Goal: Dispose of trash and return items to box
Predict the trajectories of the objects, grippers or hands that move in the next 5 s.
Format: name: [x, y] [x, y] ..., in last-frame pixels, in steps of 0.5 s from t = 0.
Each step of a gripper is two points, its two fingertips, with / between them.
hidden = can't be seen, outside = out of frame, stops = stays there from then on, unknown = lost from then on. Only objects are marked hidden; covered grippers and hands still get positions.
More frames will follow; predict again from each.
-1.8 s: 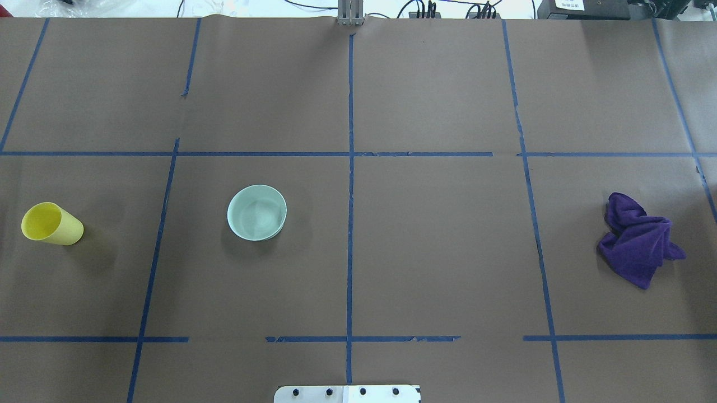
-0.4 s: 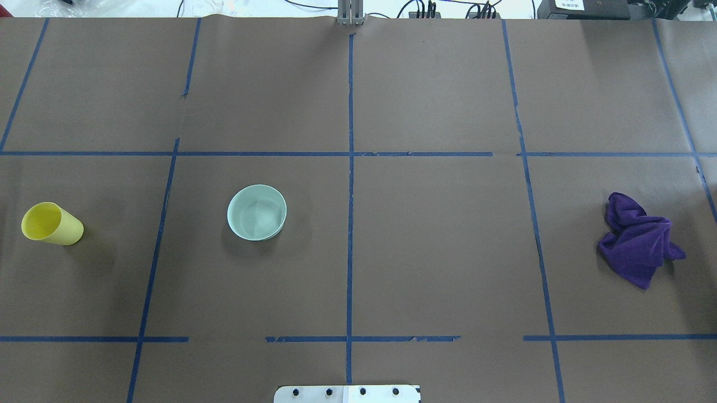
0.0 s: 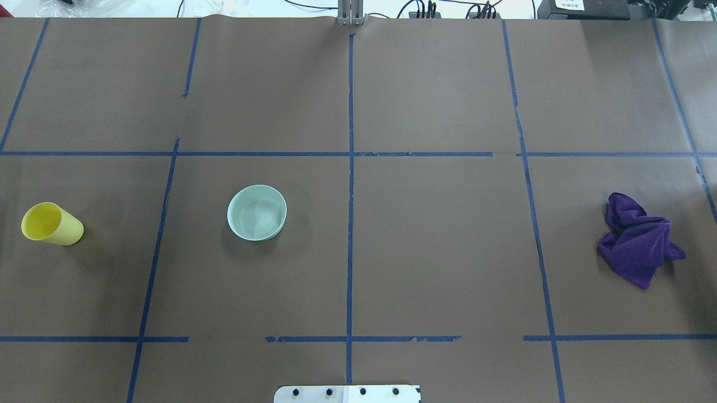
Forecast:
yellow cup: [52, 224] [52, 224] [52, 224] [51, 224] [48, 221] [38, 217] [3, 212] hidden hidden hidden hidden

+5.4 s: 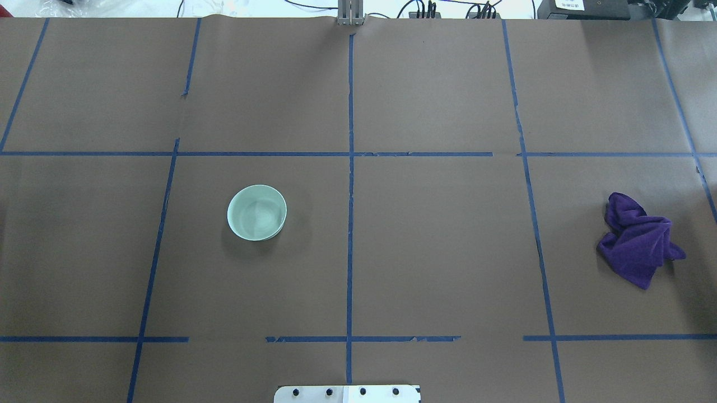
purple cloth: [639, 240] [639, 240] [639, 240] [639, 240] [650, 231] [666, 220] [710, 198] hidden hidden hidden hidden
right gripper: outside outside [657, 174]/[671, 176] [639, 226]/[649, 232] [660, 216]/[668, 221] [689, 202]/[694, 207] outside outside outside outside outside

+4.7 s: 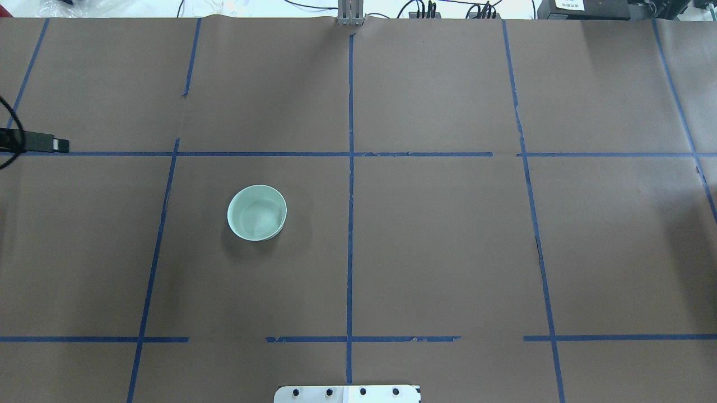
pale green bowl: [257, 213] [257, 213] [256, 211] [256, 209] [216, 185] [113, 153] hidden hidden hidden hidden hidden
left gripper: [69, 144]/[56, 147] [183, 178]/[172, 180] [215, 191]/[204, 194] [238, 202]/[228, 206] [197, 179]/[188, 184] [87, 142]/[79, 146] outside outside outside outside outside

